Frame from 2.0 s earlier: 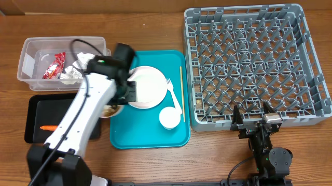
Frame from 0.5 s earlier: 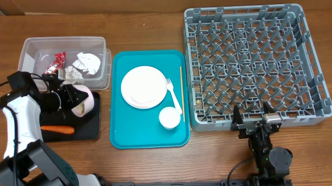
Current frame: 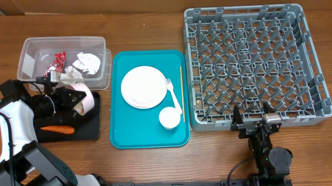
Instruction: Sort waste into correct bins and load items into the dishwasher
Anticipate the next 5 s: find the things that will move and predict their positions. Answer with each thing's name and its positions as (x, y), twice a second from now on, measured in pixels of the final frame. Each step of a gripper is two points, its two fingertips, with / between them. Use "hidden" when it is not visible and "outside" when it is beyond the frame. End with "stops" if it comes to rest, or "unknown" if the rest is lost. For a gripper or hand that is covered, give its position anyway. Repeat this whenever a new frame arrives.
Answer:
pink bowl: (82, 99) (72, 101) (71, 101) (75, 98) (74, 97) (68, 98) (70, 99) (71, 100) (72, 101) (73, 103) (75, 105)
rice and peanut scraps: (79, 106) (70, 108) (70, 113) (74, 115) (76, 117) stops
robot's left gripper: (84, 94)/(84, 94) (75, 96)/(75, 96) (75, 95)/(75, 95) (82, 96)/(82, 96) (73, 96)/(73, 96) (71, 98)/(71, 98) (73, 100)/(73, 100) (74, 100)/(74, 100) (72, 99)/(72, 99) (73, 101)/(73, 101) (76, 104)/(76, 104)

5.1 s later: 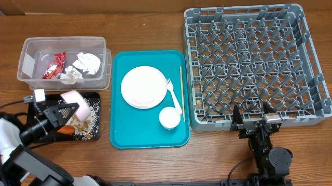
pink bowl: (76, 105) (94, 99) (111, 96) (124, 105) (132, 114) (136, 120) stops
robot's left gripper: (79, 104)/(79, 104) (98, 96)/(98, 96) (120, 95)/(121, 95) (140, 107)/(141, 107) (146, 116)/(146, 116) (145, 120)/(148, 121) (143, 122)/(148, 122) (162, 110)/(168, 111) (161, 114)/(172, 115) (159, 109)/(168, 111) (156, 105)/(167, 107)

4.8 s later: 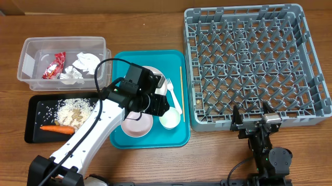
robot's left gripper: (156, 105)/(168, 107) (155, 105)/(167, 107) (154, 107)/(168, 108) (152, 107)/(169, 109) (151, 109)/(169, 110) (147, 113)/(163, 113) (133, 115)/(148, 113) (122, 113)/(131, 111) (117, 124)/(128, 121) (120, 129)/(127, 127) (123, 128)/(123, 128)
robot's right gripper: (233, 105)/(261, 102) (231, 106)/(258, 101) (243, 107)/(272, 100) (251, 99)/(283, 95) (249, 103)/(263, 97) (240, 120)/(254, 115) (241, 120)/(254, 116) (235, 121)/(248, 118) stops

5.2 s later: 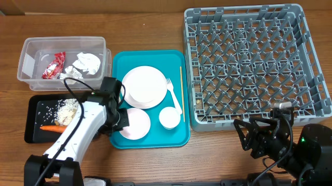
pink bowl: (135, 123) (131, 100) (148, 102) (154, 104) (158, 106) stops
robot's left gripper: (118, 127)/(118, 127) (113, 104)/(113, 104) (132, 103)/(132, 103) (139, 105)/(140, 105) stops
robot's right gripper: (234, 122)/(248, 118) (226, 116)/(237, 114) (200, 115)/(210, 111) (177, 113)/(188, 107) (167, 105)/(178, 99) (167, 101)/(176, 96) (168, 102)/(175, 98) (170, 104)/(176, 101) (172, 103)/(174, 102) (172, 105)/(175, 104) (171, 106)/(175, 104)

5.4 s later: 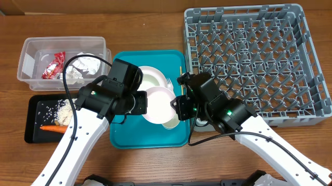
pink bowl: (159, 105) (162, 103) (165, 101) (171, 84) (179, 71) (209, 36) (224, 15) (230, 17) (232, 23) (225, 28) (221, 30)
robot's left gripper: (140, 105)/(142, 104) (137, 105)/(152, 105) (134, 84)/(152, 84) (120, 76)/(150, 77) stops
robot's right gripper: (172, 104)/(174, 103) (172, 104)/(172, 104) (180, 96)/(180, 96) (189, 76)/(189, 76) (200, 69)/(200, 69) (223, 37)/(223, 37) (241, 14)/(241, 14) (241, 17)/(241, 17) (244, 22)/(244, 22) (238, 25)/(238, 25) (234, 27)/(235, 26)

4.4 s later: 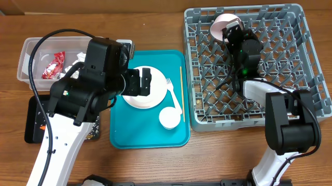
pink bowl: (226, 27) (221, 29) (220, 33) (222, 33) (219, 34) stops
robot's right gripper: (239, 24)/(239, 24) (234, 26)/(234, 26) (226, 30)/(229, 28) (235, 36)/(242, 33) (228, 42)/(238, 38) (222, 46)/(234, 41) (243, 31)/(267, 32) (251, 33)/(275, 34) (239, 23)/(239, 23) (232, 7)/(232, 7) (218, 10)/(218, 10)

